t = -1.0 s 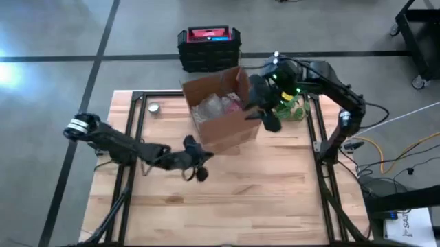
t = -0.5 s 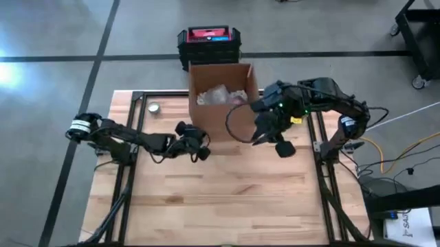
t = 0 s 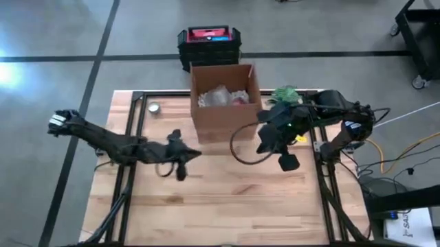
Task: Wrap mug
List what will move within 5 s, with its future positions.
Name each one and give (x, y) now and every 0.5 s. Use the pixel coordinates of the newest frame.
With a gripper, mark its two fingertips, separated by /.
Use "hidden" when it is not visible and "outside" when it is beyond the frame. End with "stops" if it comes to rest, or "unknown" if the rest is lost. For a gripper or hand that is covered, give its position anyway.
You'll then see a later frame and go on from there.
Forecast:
left gripper: (201, 152)/(201, 154) (193, 153)/(193, 154) (190, 153)/(190, 155) (190, 152)/(190, 153) (188, 148)/(188, 150) (186, 147)/(186, 148) (180, 146)/(180, 147) stops
right gripper: (257, 152)/(256, 151) (259, 155)/(259, 153) (266, 154)/(266, 153) (271, 152)/(271, 151) stops

